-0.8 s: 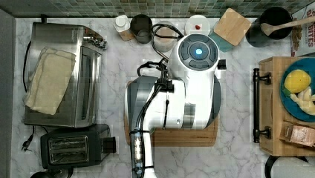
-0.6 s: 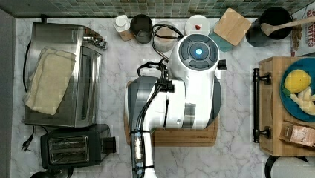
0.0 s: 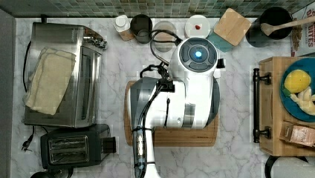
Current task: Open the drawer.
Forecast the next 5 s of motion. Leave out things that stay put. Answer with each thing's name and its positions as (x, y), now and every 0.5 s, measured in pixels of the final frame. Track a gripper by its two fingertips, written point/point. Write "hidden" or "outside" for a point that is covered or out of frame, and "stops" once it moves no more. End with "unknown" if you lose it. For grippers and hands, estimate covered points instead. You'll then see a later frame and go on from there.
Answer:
wooden drawer with black handle: (294, 105) (294, 105) (294, 105) (294, 105) (294, 105) (294, 105) (294, 105) (294, 105) (294, 105) (288, 105) (276, 105)
gripper: (189, 89)/(168, 75) (209, 85)/(185, 81) (229, 84)/(205, 81) (254, 98)/(230, 95) (269, 105)/(247, 102) (271, 107)/(248, 104) (271, 102)/(249, 100) (269, 99)/(247, 95) (262, 96)/(242, 92) (260, 102)/(239, 100) (253, 103)/(233, 101)

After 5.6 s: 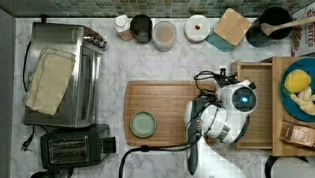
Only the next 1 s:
wooden drawer with black handle: (263, 105) (250, 105) (242, 105)
gripper: (227, 100)/(207, 94) (206, 99)/(187, 95) (207, 100)/(187, 96)

